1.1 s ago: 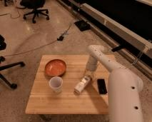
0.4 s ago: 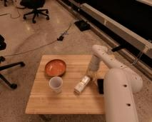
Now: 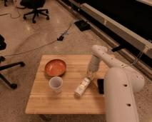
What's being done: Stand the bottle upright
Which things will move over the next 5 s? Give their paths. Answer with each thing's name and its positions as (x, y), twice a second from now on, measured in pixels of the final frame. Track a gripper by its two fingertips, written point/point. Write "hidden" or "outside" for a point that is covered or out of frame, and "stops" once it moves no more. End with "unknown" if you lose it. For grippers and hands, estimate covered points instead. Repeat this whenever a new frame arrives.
clear bottle with white label: (83, 86) (83, 85) (81, 83) (81, 80) (81, 76) (81, 74) (81, 72) (80, 71) (80, 69) (81, 68) (82, 67)
robot's right gripper: (88, 79)/(87, 79) (87, 78)/(87, 77) (86, 74)/(85, 74) (86, 70)/(86, 69) (86, 66)/(85, 65) (84, 63)/(83, 63) (83, 61)/(82, 61) (82, 60)/(81, 60) (82, 59)/(81, 58) (83, 57)/(82, 57) (83, 56)/(82, 56)

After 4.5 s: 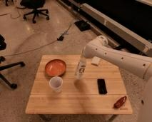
clear bottle with white label: (81, 68) (82, 67) (82, 67) (83, 67) (83, 67) (83, 68) (82, 69) (82, 70) (81, 70) stops
robot's right gripper: (83, 57)/(82, 57) (83, 56)/(82, 56) (84, 56)/(83, 56) (84, 57)/(83, 57) (83, 57)/(82, 57) (83, 58)/(82, 58) (83, 59)/(82, 59) (84, 60)/(79, 60) (88, 60)/(74, 62) (88, 61)/(73, 63) (88, 60)/(73, 62)

